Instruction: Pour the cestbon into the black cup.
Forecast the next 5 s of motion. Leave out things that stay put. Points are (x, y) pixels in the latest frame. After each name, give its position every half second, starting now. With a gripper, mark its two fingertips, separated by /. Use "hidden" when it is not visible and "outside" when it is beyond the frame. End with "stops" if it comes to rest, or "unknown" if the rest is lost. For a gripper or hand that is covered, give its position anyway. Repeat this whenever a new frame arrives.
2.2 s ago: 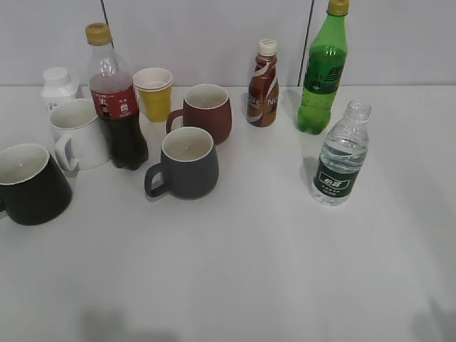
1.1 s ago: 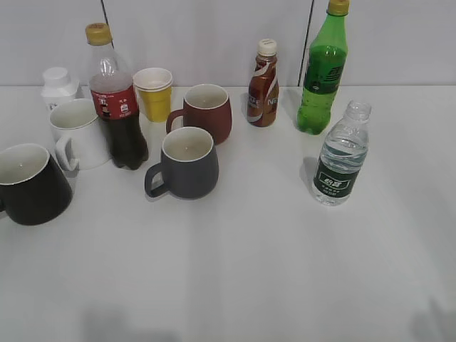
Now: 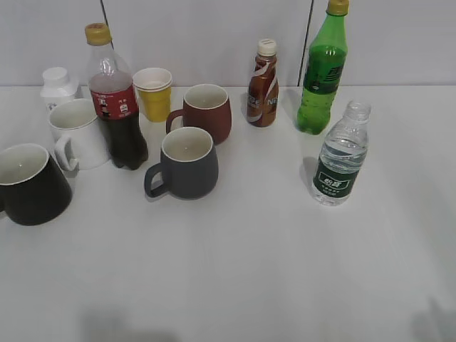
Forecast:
black mug: (31, 185) (31, 185) (31, 185) (31, 185) (31, 185) (31, 185) (31, 183) (29, 176) (33, 175) (29, 164) (21, 146)
robot's left gripper: outside outside outside outside outside outside outside outside outside/(2, 173) outside outside

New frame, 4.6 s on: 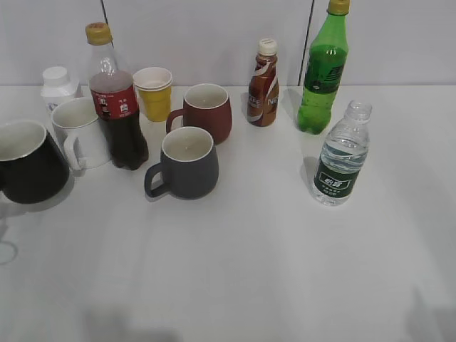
black mug: (28, 162) (19, 142) (10, 123) (16, 124) (23, 125) (31, 130) (39, 135) (108, 136) (176, 138) (205, 141) (214, 143)
clear Cestbon water bottle: (341, 156) (341, 156) (341, 156) (341, 156) (341, 156) (339, 157) (338, 157) (320, 126) (292, 82) (286, 67) (287, 60)
robot's left gripper: outside outside outside outside outside outside outside (73, 95)/(76, 98) (142, 101)/(146, 104) (166, 98)/(169, 100) (176, 100)/(180, 103)
robot's right gripper: outside outside outside (385, 170)/(426, 162) (338, 205)/(377, 195) (320, 177)/(360, 171) (313, 153)/(342, 146) (301, 142)/(327, 114) (270, 90)/(287, 47) (262, 69)/(263, 17) (271, 61)/(261, 10)

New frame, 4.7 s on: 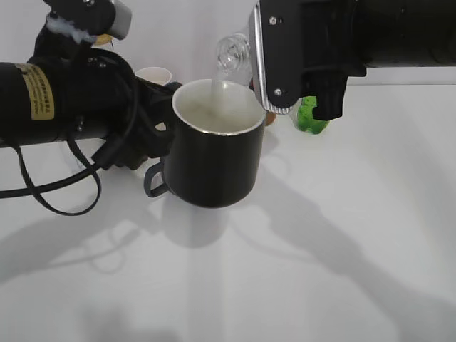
black mug: (214, 143) (214, 143) (214, 143) (214, 143) (214, 143) (106, 83) (72, 104) (58, 146) (50, 174) (54, 184) (56, 192)
clear Cestbon water bottle: (286, 65) (287, 57) (287, 48) (289, 58) (282, 56) (356, 39) (369, 49) (367, 67) (366, 77) (366, 77) (364, 82)
robot's left gripper: (176, 100)/(180, 103) (177, 99)/(180, 102) (177, 99)/(180, 102) (177, 99)/(180, 102) (178, 96)/(181, 99) (69, 41)/(73, 42) outside outside (15, 173)/(18, 174) (18, 187)/(23, 187) (7, 206)/(28, 208)
robot's right gripper: (267, 64)/(262, 12) (272, 59)/(261, 9) (273, 54)/(259, 4) (271, 58)/(262, 7) (259, 71)/(270, 22) (333, 7)/outside (341, 65)/(381, 56) (336, 73)/(375, 63) stops

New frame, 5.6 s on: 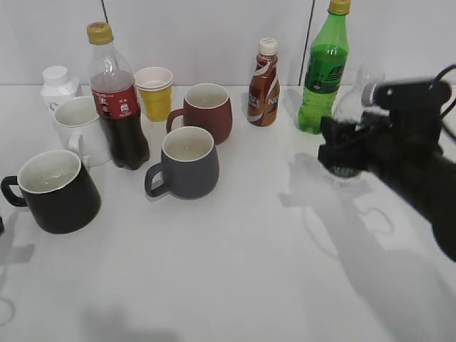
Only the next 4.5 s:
clear Cestbon water bottle: (353, 126) (346, 162) stops
robot's right gripper: (327, 124)/(361, 119) (323, 156)/(355, 153) (319, 155)/(358, 151) (342, 89)/(390, 80) (405, 42)/outside outside outside stops

